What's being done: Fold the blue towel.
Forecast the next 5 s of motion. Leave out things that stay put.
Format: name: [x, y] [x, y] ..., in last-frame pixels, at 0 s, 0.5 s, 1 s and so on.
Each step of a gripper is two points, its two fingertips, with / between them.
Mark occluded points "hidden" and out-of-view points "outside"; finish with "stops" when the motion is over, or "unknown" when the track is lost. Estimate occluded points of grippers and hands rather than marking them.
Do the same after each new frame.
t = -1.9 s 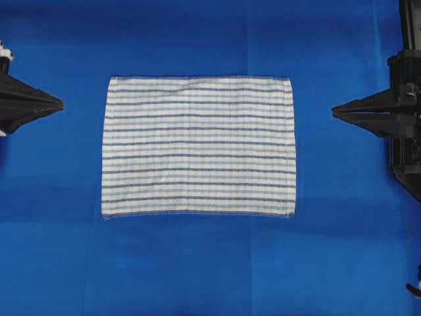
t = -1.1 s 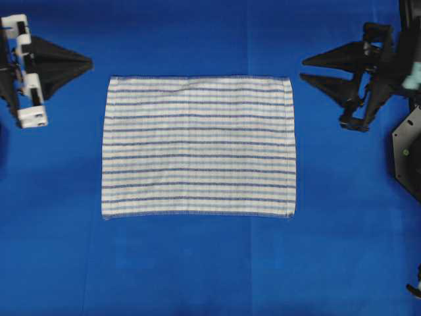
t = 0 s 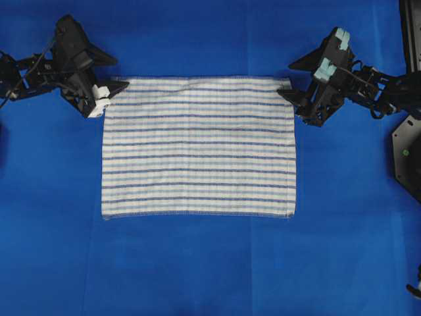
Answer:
blue-striped white towel: [199, 146] [198, 144] [197, 141] [197, 140] [197, 149] [198, 165] [197, 171] stops
robot's left gripper: [114, 62]/[127, 87] [120, 75]/[121, 78] [117, 71]/[119, 74] [115, 68]/[117, 72] [119, 91]/[120, 94] [113, 136]/[113, 140] [108, 169]/[108, 173] [110, 173]/[109, 179] [110, 158]/[108, 194] [118, 123]/[121, 158] [117, 129]/[121, 157]
robot's right gripper: [279, 92]/[293, 70] [283, 89]/[284, 88] [281, 83]/[282, 81] [284, 76]/[285, 74] [288, 95]/[289, 93] [300, 132]/[300, 130] [297, 171]/[297, 169] [287, 180]/[288, 175] [288, 202]/[291, 164] [280, 159]/[290, 123] [274, 159]/[285, 127]

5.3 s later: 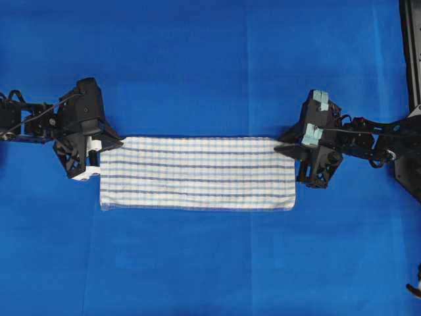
blue-striped white towel: [197, 173] [197, 172] [201, 151] [207, 137] [219, 123] [231, 113] [233, 119] [219, 124] [205, 127] [198, 128] [196, 127]
robot's left gripper: [119, 141]/[119, 146] [119, 141]/[119, 145] [118, 143]/[118, 147] [154, 167]/[154, 171] [227, 177]/[228, 182] [261, 187]/[261, 191] [249, 189]/[249, 193] [222, 193]/[222, 197] [197, 184]/[197, 188] [184, 168]/[190, 204] [148, 175]/[149, 214]
robot's right gripper: [278, 149]/[280, 143] [277, 143]/[277, 143] [288, 137]/[288, 136] [276, 100]/[276, 99] [244, 49]/[244, 48] [233, 29]/[233, 28] [233, 38]/[233, 38] [208, 37]/[208, 36] [191, 42]/[192, 41] [178, 59]/[192, 33] [196, 61]/[213, 25]

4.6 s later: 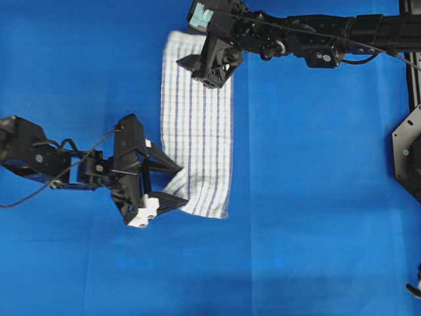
blue-striped white towel: [197, 126] [196, 127] [196, 127] [196, 127] [196, 127] [196, 126] [195, 124] [196, 118] [197, 113] [198, 126] [197, 146]
robot's left gripper: [179, 169]/[186, 204] [144, 168]/[144, 207] [151, 78]/[162, 117] [161, 43]/[176, 81] [157, 16]/[176, 47] [165, 23]/[184, 51] [175, 39]/[177, 43] [181, 32]/[183, 36] [181, 23]/[183, 27] [180, 50]/[182, 55] [181, 127]/[181, 132]
robot's right gripper: [176, 64]/[194, 31] [204, 62]/[221, 25] [231, 68]/[248, 30] [229, 64]/[247, 28] [221, 53]/[241, 22] [213, 57]/[233, 28] [219, 47]/[221, 44] [218, 43]/[220, 41] [219, 32]/[220, 30] [221, 56]/[223, 53] [225, 114]/[226, 111]

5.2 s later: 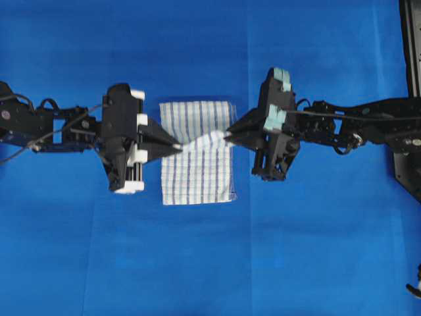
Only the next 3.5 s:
robot's left gripper: [180, 147]/[180, 152] [180, 172]/[179, 177] [178, 175]/[177, 180] [176, 176]/[176, 182] [172, 164]/[167, 210] [139, 147]/[131, 198] [77, 124]/[65, 177] [54, 121]/[43, 169]
robot's right gripper: [227, 138]/[228, 135] [226, 159]/[227, 156] [224, 166]/[225, 163] [220, 182]/[227, 161] [220, 187]/[229, 148] [269, 175]/[270, 127] [338, 167]/[332, 117] [337, 161]/[336, 116]

